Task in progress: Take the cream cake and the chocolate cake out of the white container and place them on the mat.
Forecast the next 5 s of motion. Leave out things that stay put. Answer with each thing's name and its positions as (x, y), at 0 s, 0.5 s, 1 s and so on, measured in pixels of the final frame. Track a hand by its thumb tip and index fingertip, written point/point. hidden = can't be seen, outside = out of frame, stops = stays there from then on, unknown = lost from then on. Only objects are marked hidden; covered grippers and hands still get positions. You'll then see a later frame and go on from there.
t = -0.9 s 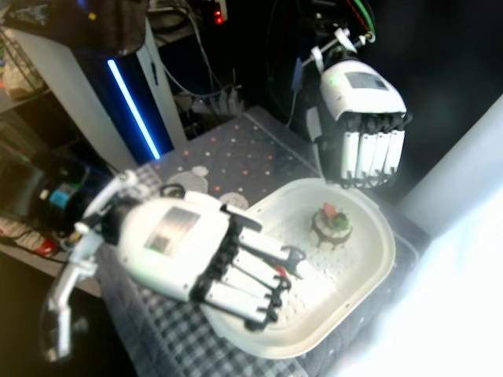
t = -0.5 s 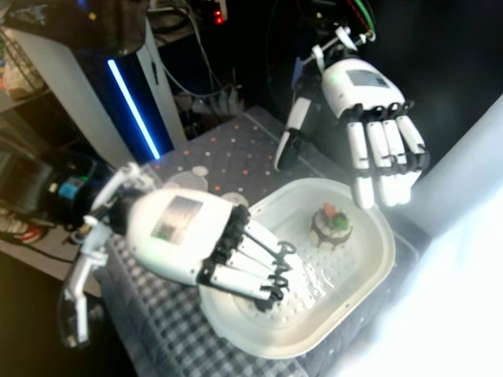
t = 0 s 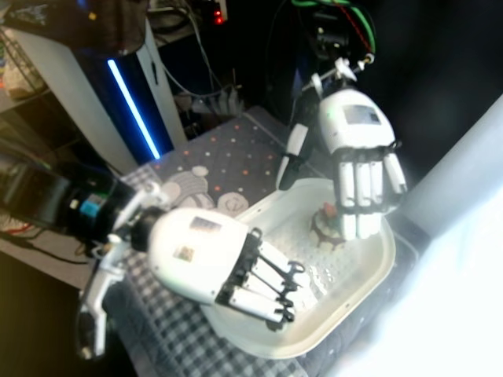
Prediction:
cream cake with fruit topping: (331, 227) (331, 227) (331, 227) (329, 215) (326, 192) (292, 151) (248, 146) (233, 159) stops
chocolate cake with red berry: hidden hidden hidden hidden (250, 269) (205, 208) (181, 190) (171, 199) stops
left robot hand: (253, 247)/(307, 281) (259, 253)/(302, 283) (263, 264)/(294, 281) (255, 261)/(282, 272) (241, 247)/(266, 251) (194, 189)/(219, 190) (170, 174)/(189, 177) (160, 181)/(178, 191) (161, 169)/(198, 185) (130, 169)/(124, 206) outside
right robot hand: (281, 189)/(349, 239) (288, 203)/(339, 254) (297, 209)/(341, 258) (303, 205)/(339, 238) (308, 190)/(336, 207) (274, 149)/(288, 164) (235, 143)/(245, 157) (222, 154)/(240, 166) (209, 136)/(250, 174) (270, 102)/(314, 112) outside

